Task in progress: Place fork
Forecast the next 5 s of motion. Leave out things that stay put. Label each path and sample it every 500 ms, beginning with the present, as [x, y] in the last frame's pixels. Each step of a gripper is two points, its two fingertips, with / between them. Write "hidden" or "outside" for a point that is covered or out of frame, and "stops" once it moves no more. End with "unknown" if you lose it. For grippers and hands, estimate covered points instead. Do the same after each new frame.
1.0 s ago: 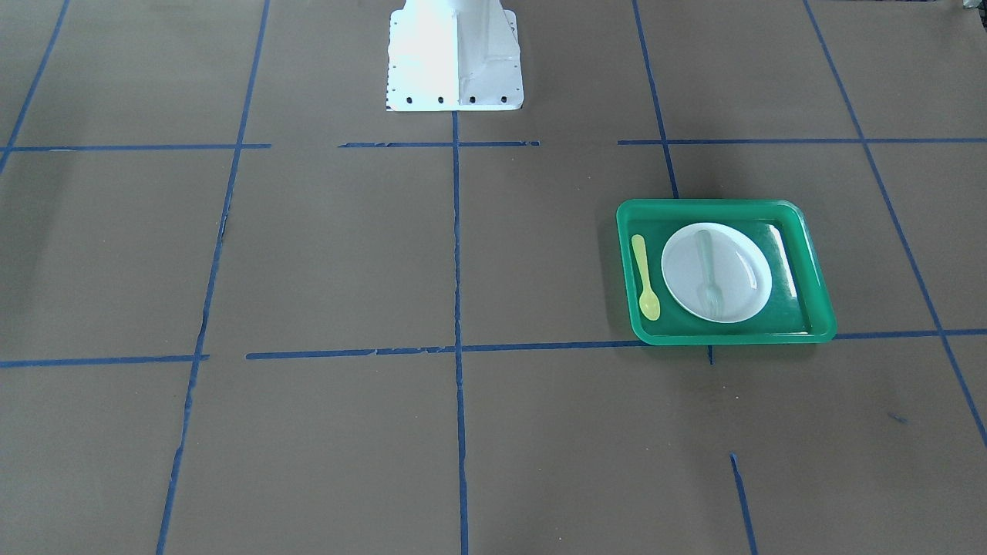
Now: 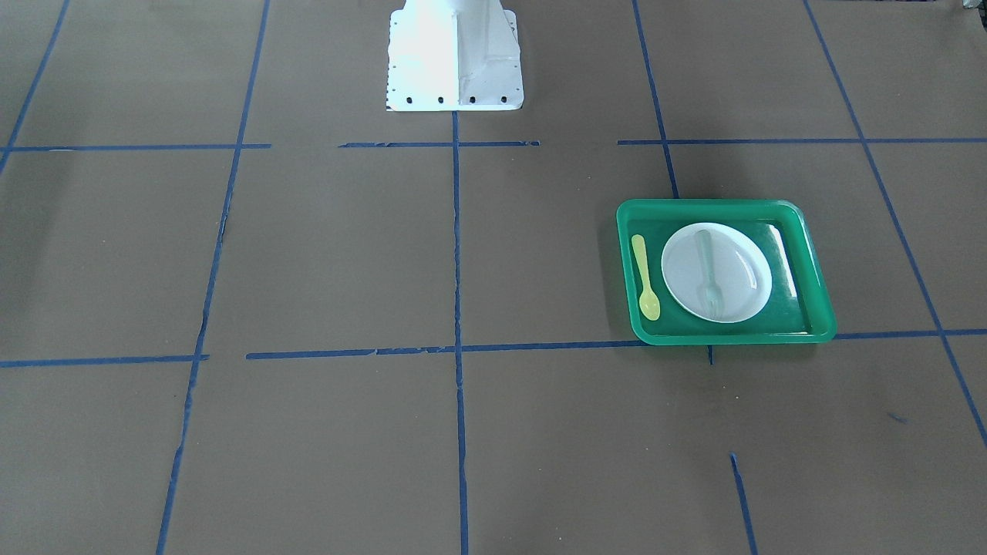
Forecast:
pale translucent fork: [709, 271] [709, 271] [709, 271] [709, 271] [709, 271] [710, 272] [711, 273] [712, 274] [738, 274] [771, 274] [803, 273]
robot's left gripper: outside [905, 252]/[849, 239] [800, 271]/[750, 260] [745, 275]/[705, 265] [725, 272]/[698, 265] [721, 273]/[701, 268] [714, 272]/[706, 270] [714, 270]/[706, 268] [760, 271]/[751, 269] [813, 263]/[805, 262] [811, 265]/[803, 265]

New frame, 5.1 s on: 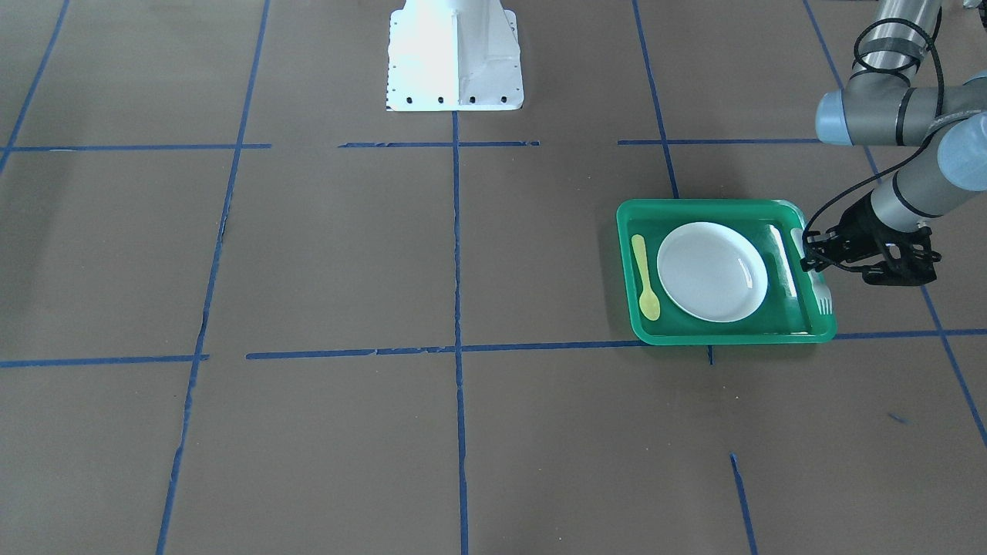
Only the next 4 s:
pale translucent fork: [811, 273] [802, 272] [794, 271] stops
robot's left gripper: [811, 267]/[802, 267] [805, 270]/[797, 270] [793, 268]/[784, 268] [809, 265]/[765, 261] [862, 266]/[808, 256] outside/[977, 242] outside outside outside

